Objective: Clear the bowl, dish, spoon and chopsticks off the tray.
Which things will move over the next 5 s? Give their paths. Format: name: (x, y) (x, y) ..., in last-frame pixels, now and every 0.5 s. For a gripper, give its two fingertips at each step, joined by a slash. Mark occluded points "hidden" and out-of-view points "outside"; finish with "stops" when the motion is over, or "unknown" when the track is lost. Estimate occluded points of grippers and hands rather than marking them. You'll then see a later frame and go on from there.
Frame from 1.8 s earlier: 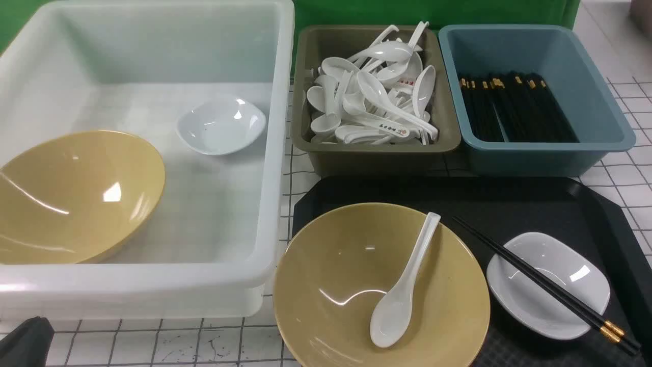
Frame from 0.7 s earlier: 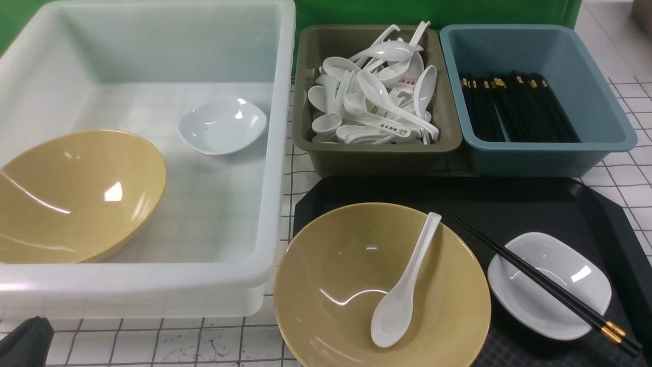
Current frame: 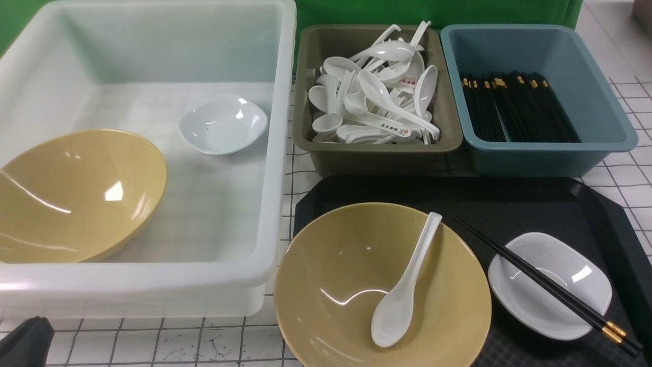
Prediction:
black chopsticks with gold bands: (548, 284) (548, 284) (548, 284) (548, 284) (548, 284) (548, 284) (548, 284) (551, 286) (566, 183) (556, 87) (526, 77)
robot's left gripper: (44, 331)/(44, 331) (42, 331)/(42, 331) (70, 315)/(70, 315) (82, 298)/(82, 298) (49, 233)/(49, 233) (206, 197)/(206, 197) (349, 245)/(349, 245) (348, 237)/(348, 237) (395, 185)/(395, 185) (478, 28)/(478, 28) (471, 38)/(471, 38)
robot's right gripper: outside outside outside outside outside (614, 285)/(619, 280) (536, 294)/(561, 267) (537, 290)/(547, 279) (560, 216)/(570, 208) (554, 35)/(567, 33) (519, 68)/(533, 68)

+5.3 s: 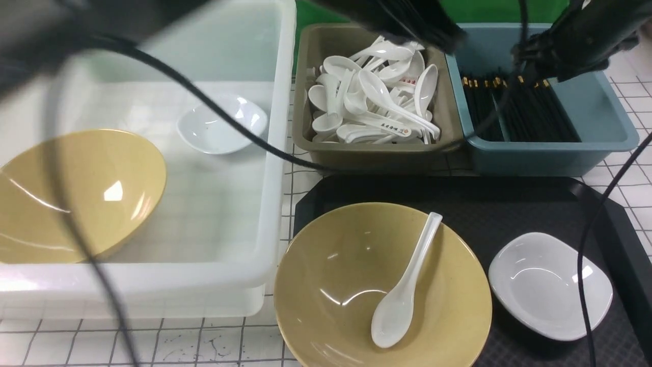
white soup spoon: (403, 290) (403, 290) (403, 290) (401, 289) (392, 274) (391, 199) (391, 124) (393, 79) (402, 78) stops
robot's left gripper: (432, 23)/(432, 23) (284, 122)/(284, 122) (222, 237)/(222, 237) (225, 249)/(225, 249) (228, 239)/(228, 239) (241, 213)/(241, 213) (328, 110)/(328, 110) (327, 137)/(327, 137) (317, 157)/(324, 162) (334, 190)/(363, 221) (362, 221)/(379, 248)
robot's right gripper: (525, 78)/(556, 75) (475, 114)/(507, 96) (418, 268)/(452, 247) (387, 275)/(423, 267) (382, 261)/(398, 258) (372, 137)/(380, 135) (400, 16)/(408, 16) (401, 46)/(436, 41) (425, 76)/(437, 69) (507, 196)/(510, 194) (516, 200)/(519, 197)

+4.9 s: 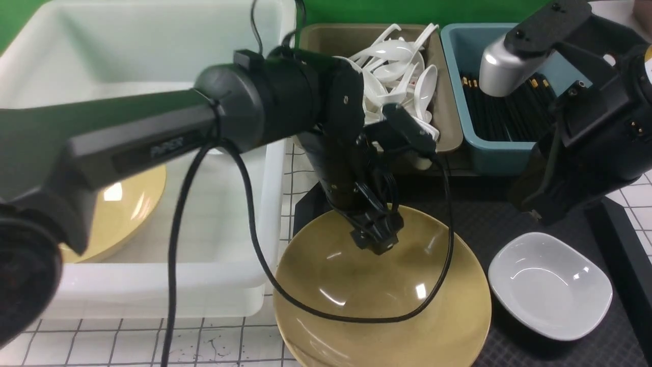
large tan bowl: (383, 295) (400, 275) (310, 164) (89, 121) (84, 173) (71, 196) stops
small white dish: (550, 285) (550, 285) (550, 285) (550, 285) (550, 285) (550, 285) (550, 285) (550, 285) (556, 291) (497, 219) (371, 98)
robot's left gripper: (364, 213)/(384, 244) (369, 231)/(371, 234) (244, 81)/(246, 81) outside outside/(2, 175) outside (224, 138)/(261, 149) (446, 224)/(481, 243) (498, 271)/(531, 291) (491, 246)/(493, 246) (297, 44)/(298, 45)
robot's right gripper: (516, 200)/(519, 197) (513, 181)/(516, 178) (396, 81)/(398, 76) (341, 99)/(343, 93) (343, 98)/(345, 92) (355, 110)/(357, 104) (499, 163)/(502, 158) outside outside outside (480, 172)/(484, 167)

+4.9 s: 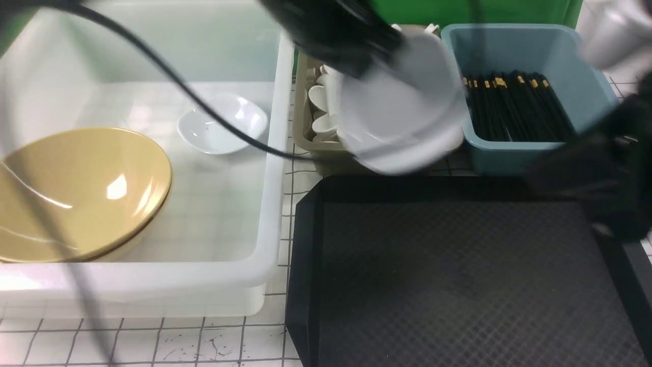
small white dish: (398, 102) (263, 82) (199, 86) (213, 108) (212, 115) (218, 118) (225, 121) stops
robot's left gripper: (355, 65)/(356, 66) (131, 35)/(132, 35) (169, 83)/(170, 83) (188, 97)/(197, 96) (155, 66)/(191, 70) outside (41, 210)/(42, 210) (19, 290)/(19, 290) (26, 310)/(27, 310) stops
robot's right gripper: (531, 180)/(535, 176) (309, 150)/(313, 144) (307, 171)/(310, 165) (324, 168)/(327, 162) (357, 179)/(360, 172) (466, 181)/(471, 172) (584, 212)/(591, 201) (601, 202)/(608, 190) (597, 202)/(604, 188) (612, 209)/(620, 196) outside

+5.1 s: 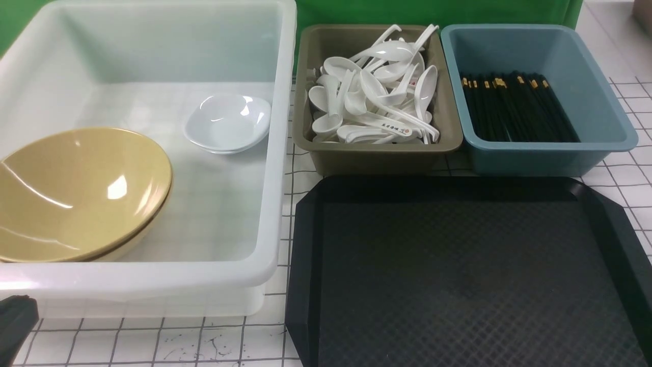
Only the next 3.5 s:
robot's left gripper: (27, 311)/(28, 311) (28, 312)/(29, 312) (28, 312)/(29, 312) (29, 295)/(30, 296) (9, 293)/(10, 293) (40, 330)/(41, 330) stops

